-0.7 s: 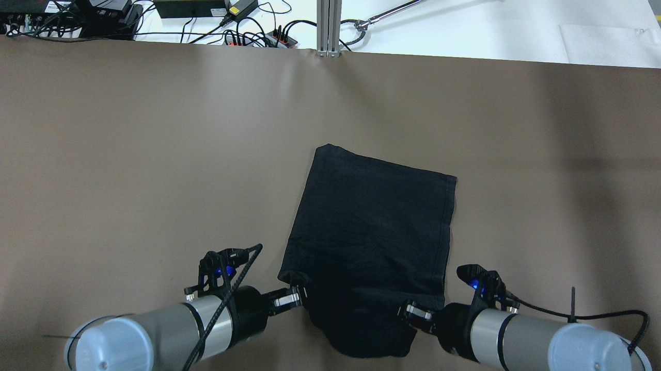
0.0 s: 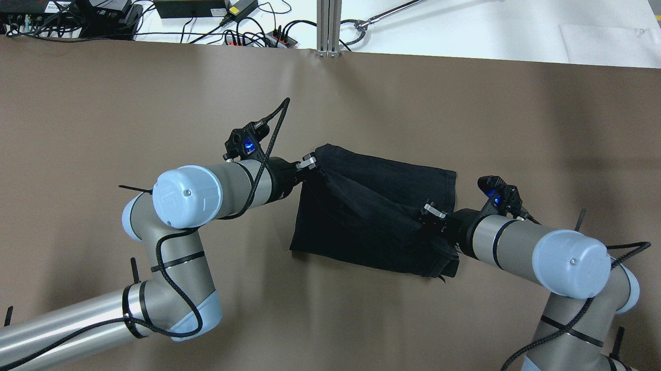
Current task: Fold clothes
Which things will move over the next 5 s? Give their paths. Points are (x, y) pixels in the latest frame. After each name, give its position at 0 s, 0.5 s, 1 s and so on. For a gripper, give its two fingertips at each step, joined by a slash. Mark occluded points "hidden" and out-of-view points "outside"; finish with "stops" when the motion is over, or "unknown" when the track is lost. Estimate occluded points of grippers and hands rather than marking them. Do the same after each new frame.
robot's left gripper: (318, 172)/(320, 171) (314, 159)/(315, 158) (318, 160)/(319, 159) (300, 153)/(323, 138) (261, 130)/(290, 113) (244, 121)/(273, 105) (224, 108)/(253, 92) (222, 104)/(251, 88) (211, 94)/(240, 78) (112, 58)/(146, 51) outside/(8, 31)
robot's right gripper: (415, 216)/(417, 217) (416, 199)/(417, 201) (416, 191)/(419, 194) (411, 175)/(435, 194) (376, 187)/(408, 208) (370, 188)/(403, 201) (396, 169)/(428, 177) (458, 135)/(491, 137) (503, 121)/(537, 118) (618, 112)/(657, 97) outside

